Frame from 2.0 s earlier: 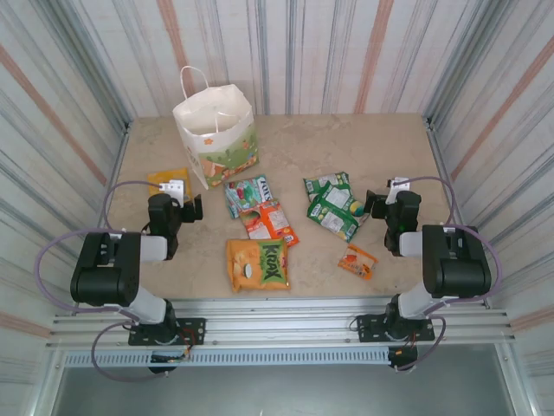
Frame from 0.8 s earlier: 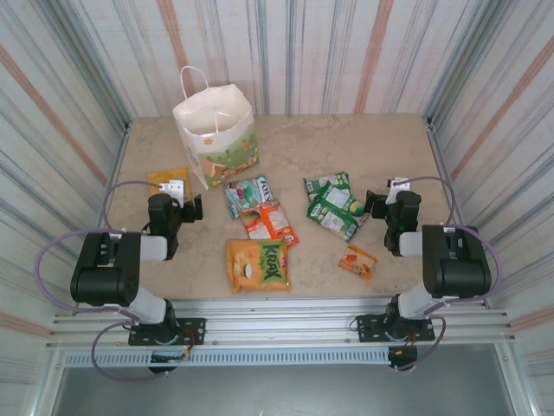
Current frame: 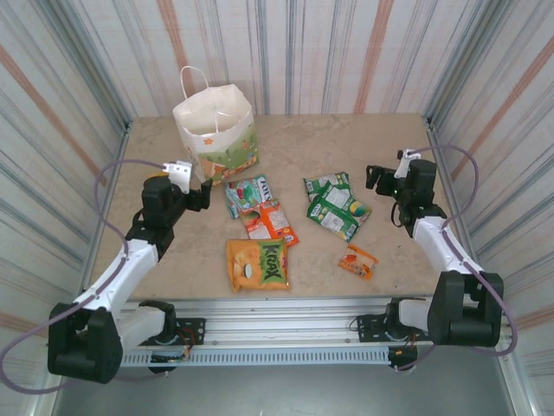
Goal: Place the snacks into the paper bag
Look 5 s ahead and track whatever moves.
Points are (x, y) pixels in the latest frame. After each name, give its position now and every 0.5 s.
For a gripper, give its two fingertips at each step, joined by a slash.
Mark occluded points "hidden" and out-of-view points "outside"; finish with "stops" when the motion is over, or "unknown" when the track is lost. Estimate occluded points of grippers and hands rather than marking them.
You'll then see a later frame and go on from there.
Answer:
green snack packet: (338, 212) (338, 212) (338, 212) (336, 212) (331, 211) (332, 201) (311, 207) (292, 231) (287, 235) (284, 231) (277, 218)
robot's left gripper: (184, 176)/(211, 181) (230, 205)/(248, 213) (235, 216)/(251, 224) (236, 217)/(252, 225) (234, 217)/(250, 225) (236, 203)/(253, 212) (249, 200)/(262, 213) (259, 207)/(266, 224) (265, 221)/(270, 239) (273, 228)/(275, 239) (269, 223)/(270, 227)
robot's right gripper: (368, 169)/(395, 174) (360, 204)/(381, 219) (355, 219)/(371, 233) (350, 216)/(359, 224) (351, 213)/(351, 213) (346, 199)/(346, 199) (328, 204)/(328, 204) (313, 225)/(313, 225) (307, 227)/(307, 227) (304, 223)/(304, 223) (300, 217)/(305, 204)

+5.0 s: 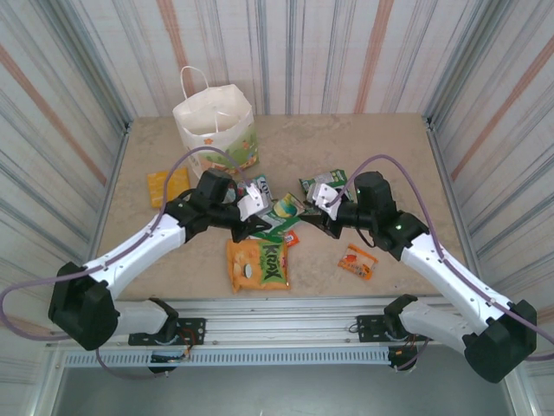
green snack packet: (277, 218) (268, 167) (241, 110) (212, 71) (211, 87) (208, 106) hidden hidden hidden hidden hidden
robot's left gripper: (269, 223)/(270, 227) (252, 176)/(255, 180) (228, 123)/(232, 126) (201, 86)/(205, 89) (200, 96)/(204, 98) (196, 121)/(201, 123) (192, 114)/(206, 121) (190, 143)/(207, 148) (207, 202)/(222, 203) (226, 244)/(238, 242) (226, 259)/(238, 256)
robot's right gripper: (300, 217)/(305, 204) (302, 196)/(317, 179) (292, 187)/(309, 173) (279, 195)/(295, 181) (275, 199)/(290, 186) (269, 204)/(284, 190) (270, 203)/(284, 190) (278, 209)/(294, 199) (282, 224)/(297, 221) (279, 238)/(294, 238) (274, 255)/(288, 255)

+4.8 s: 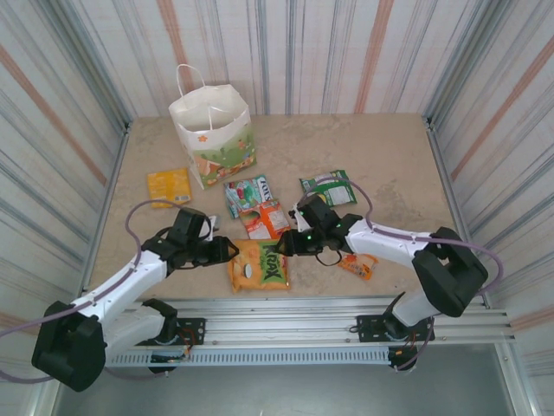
large orange Krax bag: (257, 264) (257, 264) (260, 264) (259, 260) (262, 239) (262, 192) (243, 121) (222, 70) (212, 66) (208, 99) (206, 125)
robot's left gripper: (226, 254)/(238, 251) (231, 266)/(242, 262) (242, 271)/(249, 268) (246, 261)/(247, 260) (247, 243)/(248, 243) (245, 199)/(246, 199) (228, 121)/(229, 121) (207, 69)/(207, 69) (196, 70)/(197, 71) (200, 95)/(201, 95) (193, 101)/(203, 104)
robot's right gripper: (277, 250)/(291, 250) (273, 257)/(287, 257) (272, 257)/(285, 257) (274, 249)/(289, 250) (278, 234)/(292, 235) (287, 221)/(301, 219) (277, 227)/(292, 223) (264, 229)/(279, 225) stops

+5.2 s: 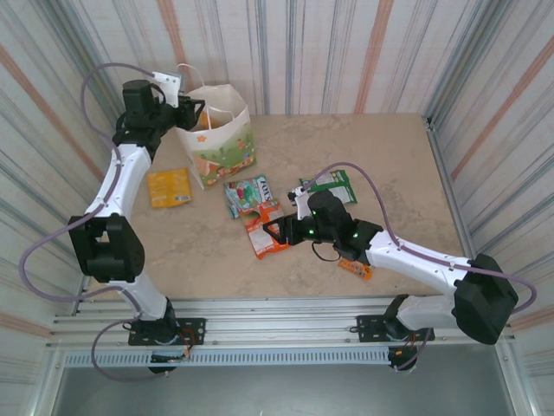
red-orange and white snack packet: (269, 227) (269, 227) (269, 227) (269, 227) (269, 227) (270, 228) (271, 228) (268, 229) (264, 230) (254, 201) (242, 166)
robot's left gripper: (190, 100)/(203, 103) (177, 102)/(194, 105) (186, 155)/(200, 154) (233, 214)/(244, 213) (241, 237)/(251, 233) (245, 238)/(254, 233) (254, 229)/(262, 225) (257, 229)/(263, 225) (257, 230)/(259, 229) (240, 212)/(244, 212) (234, 177)/(236, 179)
robot's right gripper: (265, 228)/(280, 222) (265, 228)/(280, 223) (269, 231)/(285, 227) (286, 224)/(302, 224) (289, 232)/(305, 233) (281, 222)/(295, 224) (275, 226)/(287, 228) (272, 229)/(282, 230) (271, 229)/(282, 230) (278, 213)/(290, 212) (277, 204)/(290, 200)

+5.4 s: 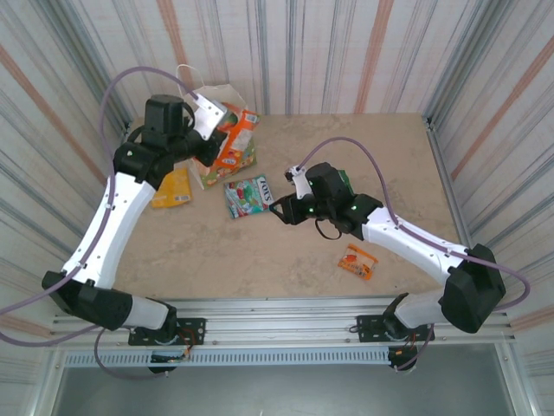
red-orange and white snack packet: (232, 138) (216, 111) (200, 85) hidden hidden hidden hidden hidden hidden hidden hidden
small orange snack packet: (357, 262) (357, 262) (357, 262) (357, 262) (357, 262) (357, 262) (357, 262) (357, 262) (355, 260) (344, 250) (332, 242)
robot's left gripper: (222, 134)/(224, 136) (188, 80)/(191, 82) (188, 71)/(191, 72) (194, 98)/(196, 99) (198, 103)/(209, 112) (179, 108)/(198, 117) (226, 199)/(240, 204) (259, 236)/(271, 240) (266, 233)/(277, 237) (268, 235)/(279, 238) (272, 233)/(283, 236)
robot's right gripper: (271, 208)/(284, 203) (269, 207)/(282, 200) (269, 208)/(282, 202) (268, 209)/(281, 203) (266, 207)/(279, 201) (272, 203)/(285, 198) (308, 214)/(322, 216) (360, 243)/(376, 258) (357, 257)/(371, 273) (332, 247)/(347, 260) (339, 240)/(352, 254)

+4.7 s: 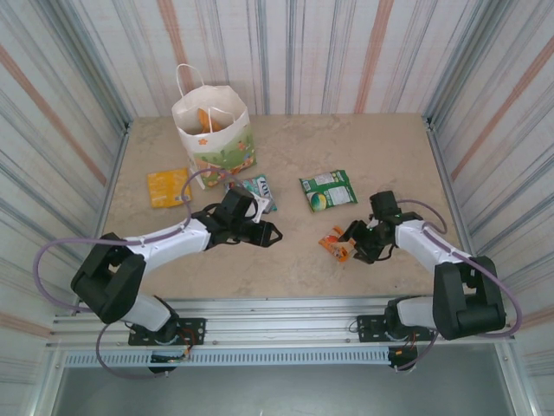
small orange snack packet: (338, 244) (329, 240) (308, 230) (308, 230) (304, 227) (299, 223) (290, 211) (263, 159) (225, 97) hidden hidden
robot's left gripper: (270, 234)/(281, 237) (272, 233)/(283, 236) (282, 235)/(291, 236) (287, 236)/(295, 235) (294, 231)/(302, 229) (296, 232)/(298, 232) (284, 213)/(285, 213) (257, 161)/(258, 162) (205, 90)/(207, 91) (195, 92)/(196, 91) (190, 113)/(202, 111)
robot's right gripper: (339, 240)/(353, 255) (329, 235)/(342, 248) (314, 222)/(327, 231) (318, 231)/(326, 236) (314, 234)/(319, 237) (310, 233)/(318, 238) (309, 215)/(321, 221) (286, 194)/(297, 195) (262, 181)/(273, 180) (259, 186)/(270, 185) (260, 189)/(272, 188)

